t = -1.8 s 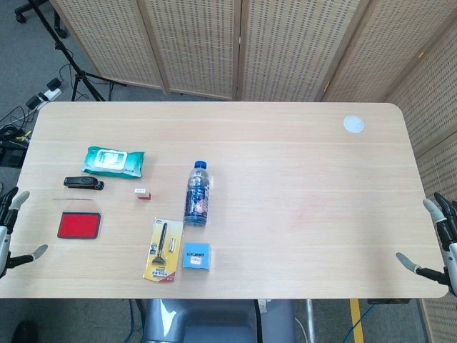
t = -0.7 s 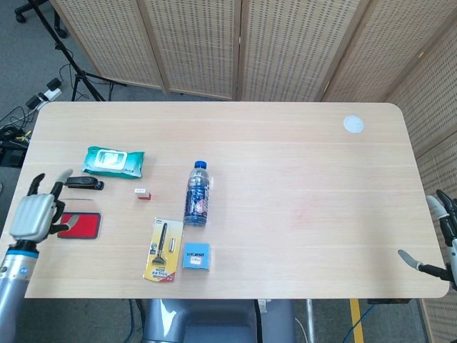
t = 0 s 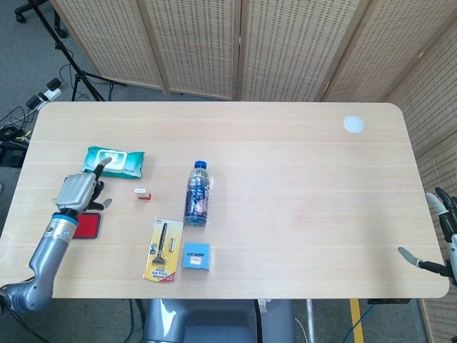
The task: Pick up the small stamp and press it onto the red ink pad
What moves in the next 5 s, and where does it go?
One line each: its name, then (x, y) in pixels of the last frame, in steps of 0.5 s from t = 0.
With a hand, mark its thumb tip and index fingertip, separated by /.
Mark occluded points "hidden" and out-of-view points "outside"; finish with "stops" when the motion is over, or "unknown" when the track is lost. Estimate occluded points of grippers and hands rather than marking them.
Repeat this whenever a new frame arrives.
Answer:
small white and red stamp: (143, 194) (143, 194) (143, 194) (143, 194) (143, 194) (143, 194) (143, 193) (144, 191) (113, 201) (88, 216) (71, 223)
left robot hand: (111, 199)/(111, 159) (127, 206)/(131, 178) (133, 201)/(136, 182) (139, 198)/(141, 185) (139, 196)/(141, 187) (141, 195)/(143, 188) (141, 195)/(144, 188) (141, 193)/(143, 187) (109, 202)/(111, 197) (85, 219)/(87, 212) (68, 225)/(69, 219)

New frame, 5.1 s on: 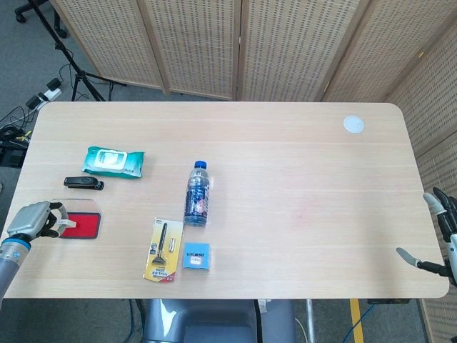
small white and red stamp: (68, 224) (68, 223) (69, 222) (69, 223) (70, 224) (68, 223) (76, 220) (104, 210) (118, 213) stops
left robot hand: (64, 226)/(66, 219) (65, 225)/(67, 218) (66, 224)/(68, 218) (67, 225)/(68, 218) (68, 226)/(69, 219) (66, 225)/(68, 219) (73, 222)/(75, 215) (100, 212)/(102, 206) (115, 214)/(118, 208) stops
right robot hand: (396, 249)/(423, 194) (397, 248)/(424, 193) (397, 248)/(426, 193) (399, 248)/(427, 192) (400, 247)/(429, 191) (401, 247)/(430, 191) stops

